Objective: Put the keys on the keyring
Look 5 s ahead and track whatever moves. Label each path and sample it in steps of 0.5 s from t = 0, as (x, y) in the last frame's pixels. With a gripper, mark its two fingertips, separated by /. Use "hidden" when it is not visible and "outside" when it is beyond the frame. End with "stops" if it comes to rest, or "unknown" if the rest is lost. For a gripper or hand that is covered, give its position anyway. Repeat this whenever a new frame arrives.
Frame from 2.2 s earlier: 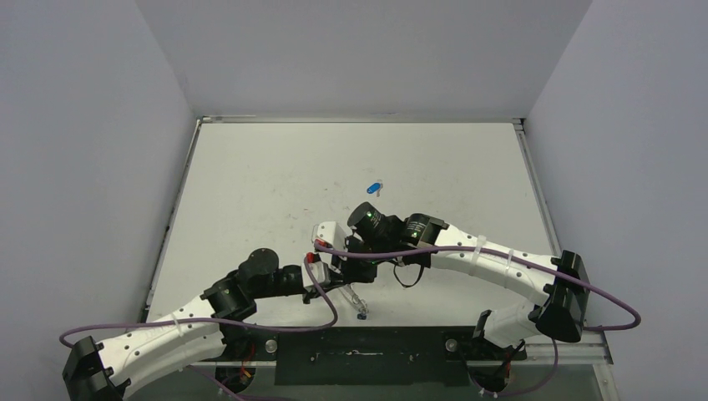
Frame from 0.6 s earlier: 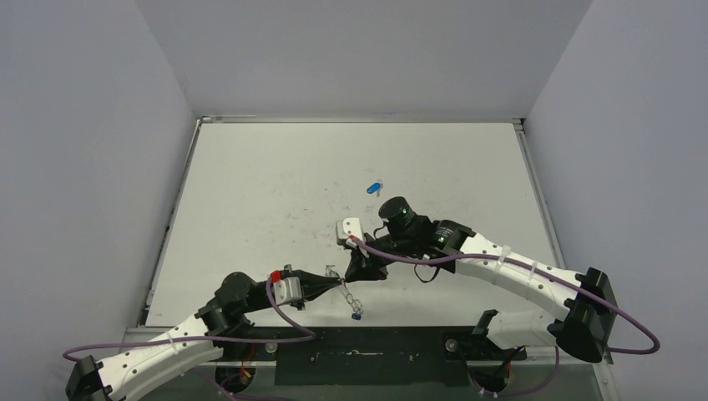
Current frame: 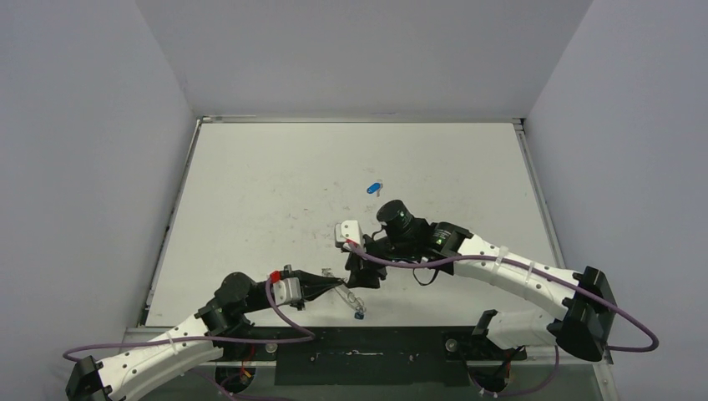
key with blue tag: (358, 315) (358, 316) (361, 309) (360, 314) (333, 314) (327, 311) (345, 295) (364, 279) (366, 299) (362, 312) (356, 318)
key with black tag: hidden hidden hidden (348, 281) (344, 283) (344, 287) (335, 297) (325, 308) (323, 301) hidden hidden

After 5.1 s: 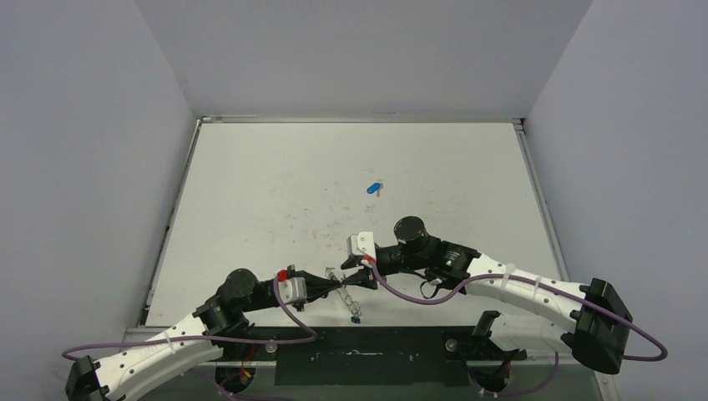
key with blue tag: (355, 319) (351, 320) (353, 314) (349, 315) (352, 316) (358, 317) (360, 315) (366, 305) (367, 305) (366, 308) (365, 310)
key with black tag: hidden hidden (334, 281) (348, 286) hidden hidden hidden hidden hidden hidden hidden
robot's left gripper: (340, 282)/(341, 284) (339, 280)/(340, 283) (330, 268)/(332, 275) (330, 271)/(333, 281) (338, 273)/(340, 282) (341, 278)/(341, 280) (341, 276)/(342, 283) (340, 279)/(340, 282) stops

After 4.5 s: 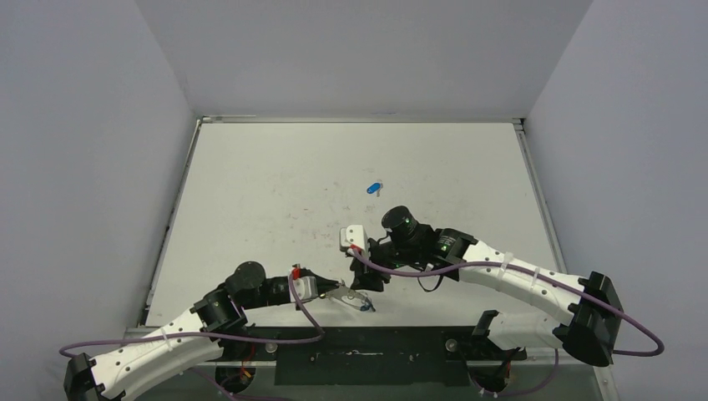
key with blue tag: (366, 308) (365, 310) (366, 309) (361, 310) (337, 317) (344, 319) (344, 313) (351, 320) stops
robot's right gripper: (351, 287)/(350, 270) (339, 291)/(338, 277) (346, 277)/(347, 254) (350, 288)/(351, 269) (339, 294)/(339, 279) (338, 285)/(338, 282) (340, 277)/(340, 274) (341, 284)/(341, 282) stops

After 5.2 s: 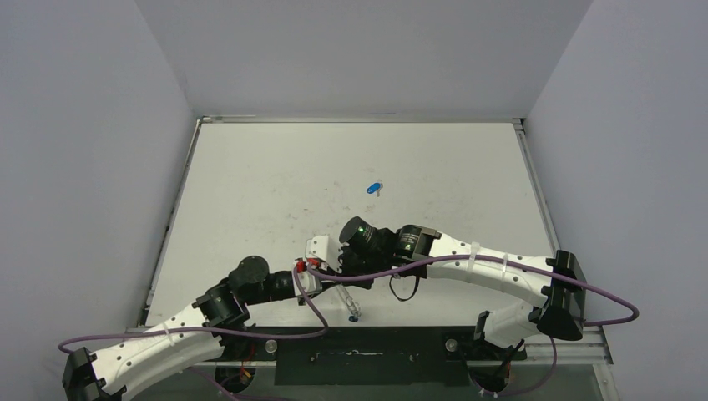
key with blue tag: (354, 318) (352, 318) (350, 319) (347, 319) (352, 318) (350, 318) (351, 317) (343, 318) (331, 319) (340, 319) (350, 317)
robot's right gripper: (343, 284)/(343, 281) (338, 282)/(338, 280) (338, 282)/(338, 279) (337, 282)/(338, 279) (337, 282)/(338, 279) (338, 282)/(338, 279) (338, 282)/(338, 279) (339, 283)/(340, 280) (345, 283)/(346, 263) (342, 287)/(341, 277) (341, 285)/(341, 282)

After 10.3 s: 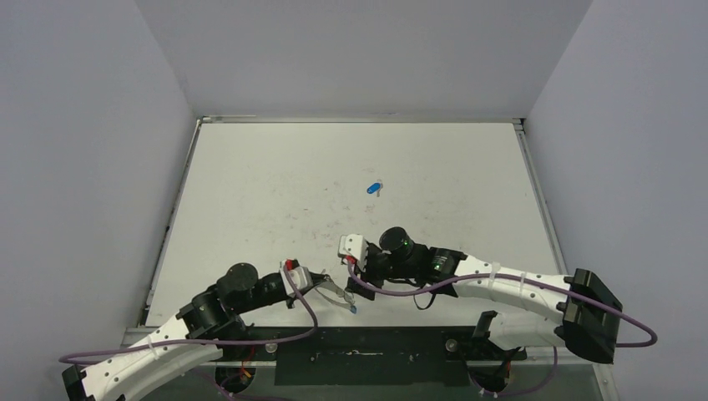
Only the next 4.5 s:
large metal keyring plate: (335, 292) (338, 284) (345, 286) (347, 288) (341, 288) (332, 280) stops
key with blue tag: (353, 309) (351, 293) (359, 294) (362, 295) (354, 301) (342, 311) stops
key with black tag: (323, 278) hidden hidden hidden hidden (343, 249) stops
robot's left gripper: (324, 276)/(325, 278) (341, 264)/(342, 267) (348, 240)/(360, 263) (318, 269)/(337, 275) (311, 282)/(323, 281) (330, 238)/(343, 241) (318, 235)/(332, 242) (310, 252)/(323, 260) stops
robot's right gripper: (346, 287)/(349, 262) (356, 245)/(378, 220) (372, 234)/(399, 223) (367, 271)/(389, 264) (363, 290)/(371, 288) (339, 305)/(354, 299) (360, 286)/(379, 266) (364, 296)/(366, 273) (358, 288)/(358, 277) (357, 291)/(357, 288)

